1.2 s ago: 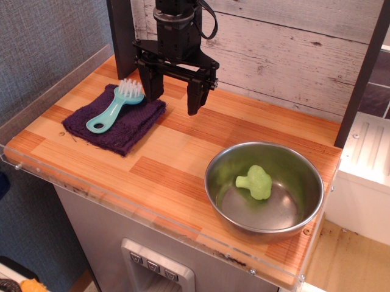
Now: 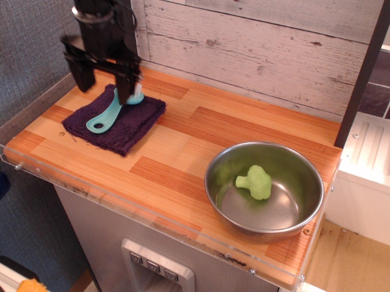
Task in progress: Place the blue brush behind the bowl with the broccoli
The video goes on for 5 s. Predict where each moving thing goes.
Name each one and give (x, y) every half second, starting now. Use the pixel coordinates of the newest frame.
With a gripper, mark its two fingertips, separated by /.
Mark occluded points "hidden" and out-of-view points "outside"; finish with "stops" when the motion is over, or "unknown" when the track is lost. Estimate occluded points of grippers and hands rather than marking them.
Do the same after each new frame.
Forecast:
blue brush with white bristles: (116, 106) (116, 106) (116, 106) (125, 104) (173, 111) (229, 119) (270, 125) (278, 128) stops
black robot gripper: (86, 90)/(124, 102) (90, 102)/(125, 114) (98, 110)/(124, 120) (113, 109)/(131, 116) (161, 117)/(180, 123) (217, 126)/(237, 132) (258, 133)/(278, 139) (256, 127)/(288, 135) (214, 101)/(258, 113) (165, 88)/(207, 102) (147, 93)/(186, 108)

